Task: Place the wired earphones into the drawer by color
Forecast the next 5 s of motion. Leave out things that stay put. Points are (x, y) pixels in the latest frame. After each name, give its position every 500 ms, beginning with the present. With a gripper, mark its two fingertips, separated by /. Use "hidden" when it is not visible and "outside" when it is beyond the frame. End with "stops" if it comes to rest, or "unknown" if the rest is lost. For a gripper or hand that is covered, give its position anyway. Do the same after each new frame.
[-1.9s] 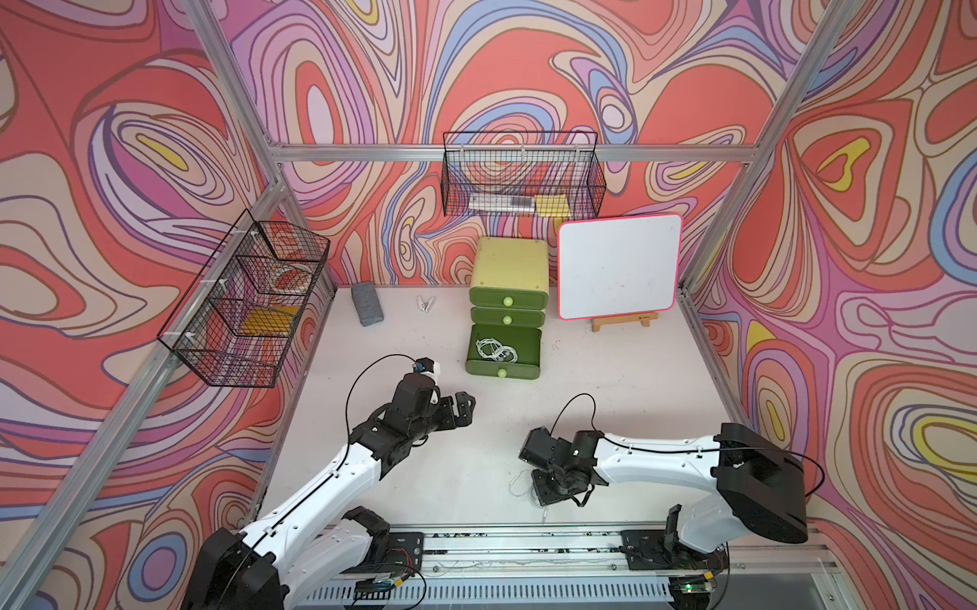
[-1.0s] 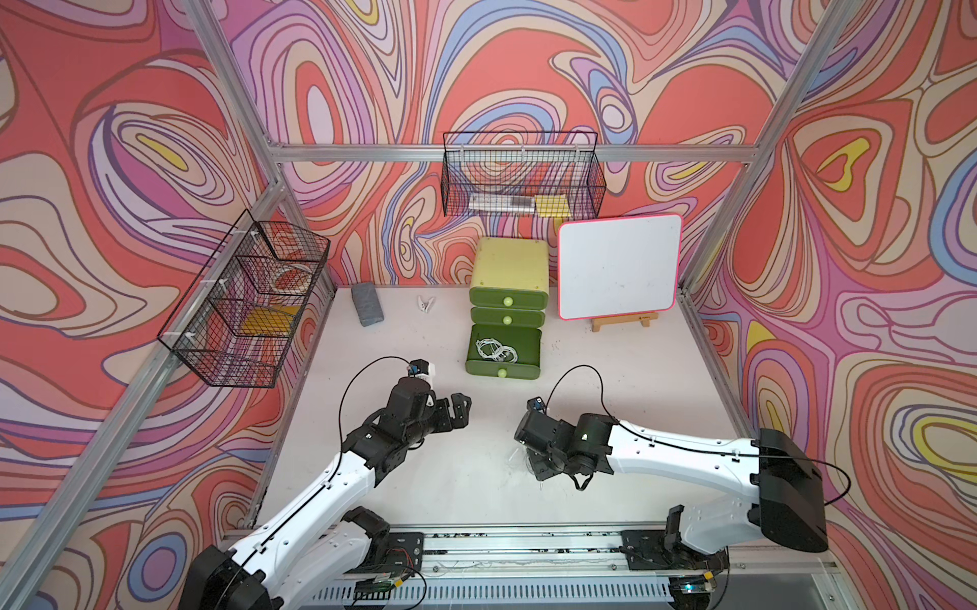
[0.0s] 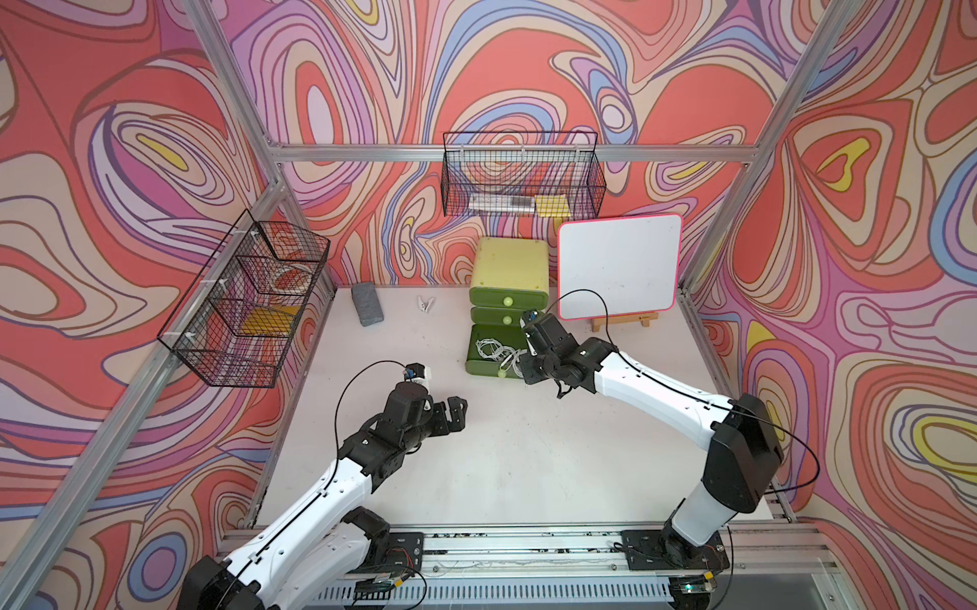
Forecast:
white wired earphones: (513, 361) (506, 352) (500, 344) stops
robot's left gripper: (430, 409)/(465, 403) (431, 409)/(466, 403) (432, 407)/(467, 402) (431, 414)/(466, 409) (431, 413)/(466, 408) (443, 404)/(474, 395) (462, 399)/(490, 389) (480, 385)/(503, 378) (490, 381)/(509, 376) (498, 376)/(509, 373) (500, 375)/(508, 373)
robot's right gripper: (530, 361)/(531, 361) (518, 345)/(519, 345) (514, 338)/(514, 337) (512, 334)/(513, 334) (507, 337)/(518, 334) (526, 336)/(546, 332) (545, 343)/(584, 337) (554, 353)/(592, 349) stops

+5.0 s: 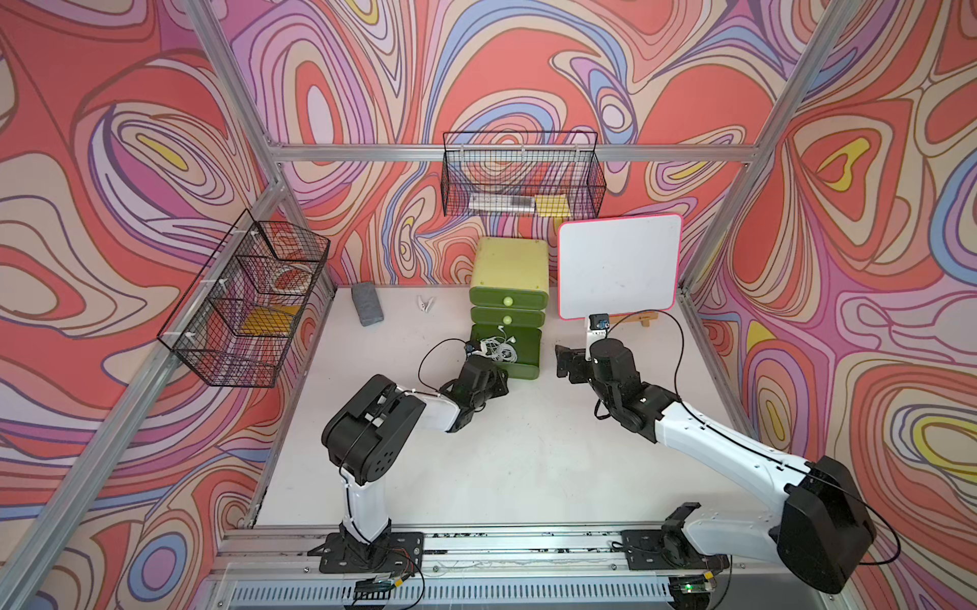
white wired earphones: (499, 349) (501, 348) (501, 343) (501, 337) (502, 332) (502, 329) hidden hidden hidden hidden hidden
green drawer: (504, 352) (504, 351) (505, 346) (505, 340) (506, 335) (507, 331) (507, 327) stops
robot's left gripper: (500, 375)/(508, 373) (501, 373)/(507, 372) (504, 367)/(509, 366) (505, 359)/(510, 358) (506, 354)/(511, 352) (507, 349)/(511, 348) (506, 344)/(512, 342) (506, 339)/(514, 336) (506, 339)/(514, 336) (500, 348)/(510, 344) (475, 354)/(495, 347)

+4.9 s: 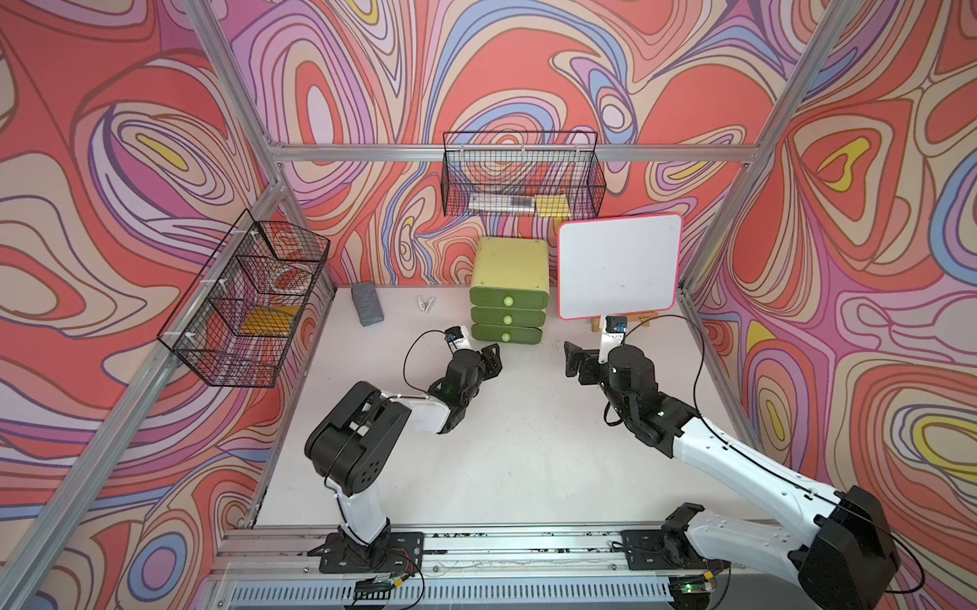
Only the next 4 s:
robot's left gripper: (482, 352)/(499, 346) (440, 354)/(477, 349) (404, 370)/(445, 377) (372, 371)/(411, 371) (387, 374)/(422, 378) stops
robot's right gripper: (567, 344)/(607, 342) (560, 349)/(599, 344) (562, 354)/(601, 348) (593, 350)/(632, 352) (608, 341)/(647, 344) (612, 341)/(651, 343) (620, 356)/(657, 360) (621, 353)/(658, 358) unknown

